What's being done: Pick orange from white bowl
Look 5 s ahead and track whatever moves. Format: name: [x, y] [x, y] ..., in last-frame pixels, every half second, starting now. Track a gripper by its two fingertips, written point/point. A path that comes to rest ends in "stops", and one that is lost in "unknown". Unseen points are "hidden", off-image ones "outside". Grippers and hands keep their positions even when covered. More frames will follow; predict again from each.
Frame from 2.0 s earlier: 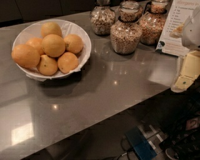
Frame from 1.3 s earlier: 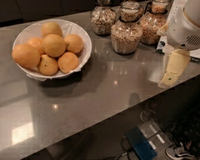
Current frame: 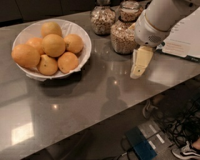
robot gripper: [133, 77]/[128, 29] [117, 69]/[110, 22] [108, 66]/[100, 19] [101, 65]/[93, 17] [88, 65]/[80, 16] [77, 65]/[69, 16] [71, 66]/[62, 17] [67, 66]/[58, 18] [64, 66]/[55, 19] [63, 62]/[54, 17] [61, 61]/[54, 20]

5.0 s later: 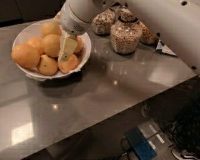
robot gripper: [61, 61]/[54, 20] [60, 59]/[54, 24] [59, 57]/[53, 28] [59, 57]/[53, 25] [58, 56]/[52, 25] [58, 56]/[52, 25] [58, 55]/[52, 25] [54, 56]/[49, 27] [51, 58]/[46, 31] [51, 61]/[45, 33] [52, 61]/[46, 35]

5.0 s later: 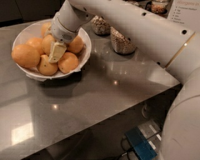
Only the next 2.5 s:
orange: [53, 46] [53, 46] [53, 46] [53, 46] [56, 44] [60, 37]
robot gripper: [52, 61]/[46, 35] [52, 59]/[46, 36] [52, 58]/[47, 37] [52, 58]/[47, 37] [55, 57]/[50, 34] [58, 53]/[53, 26]

